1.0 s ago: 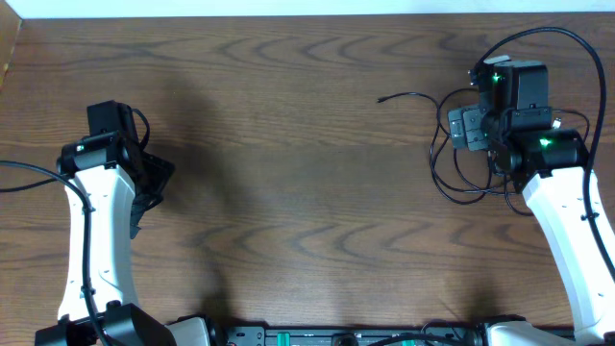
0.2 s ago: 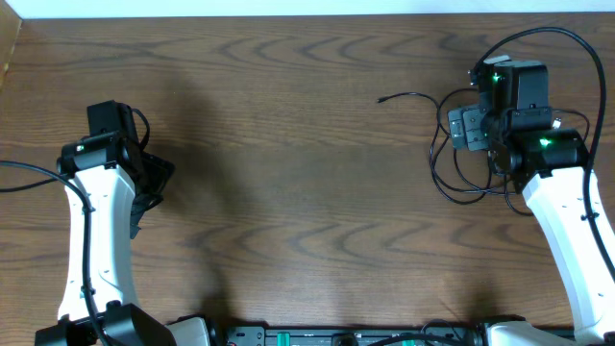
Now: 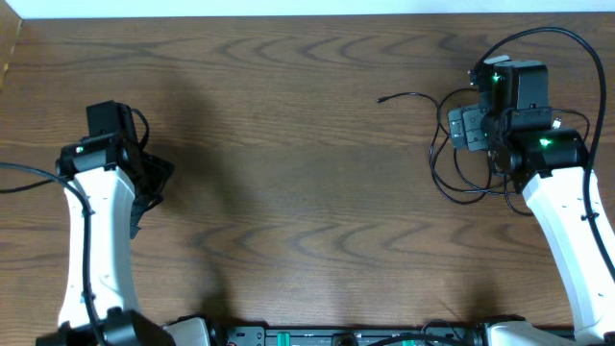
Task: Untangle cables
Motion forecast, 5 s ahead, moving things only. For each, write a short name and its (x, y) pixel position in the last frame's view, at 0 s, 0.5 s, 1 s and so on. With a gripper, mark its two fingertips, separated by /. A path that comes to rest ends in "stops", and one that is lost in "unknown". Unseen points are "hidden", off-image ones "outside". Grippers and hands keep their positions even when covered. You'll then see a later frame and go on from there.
robot's left gripper: (129, 224)/(155, 181) (117, 211)/(146, 163) (162, 151)/(199, 125) (177, 206)/(213, 185) (173, 207)/(211, 190) (171, 202)/(213, 190) stops
robot's right gripper: (458, 117)/(515, 105) (458, 117)/(514, 105) (458, 118)/(514, 106) (458, 118)/(514, 106) (458, 118)/(514, 106) (458, 118)/(514, 106) (458, 118)/(514, 106) (490, 117)/(560, 108) (562, 232)/outside (534, 228)/outside (487, 182)/(550, 177)

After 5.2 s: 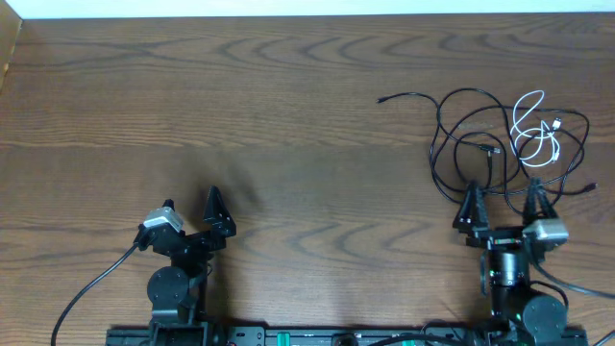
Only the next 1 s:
robot's right gripper: (470, 181)/(525, 179) (453, 192)/(503, 192) (453, 192)/(503, 192)

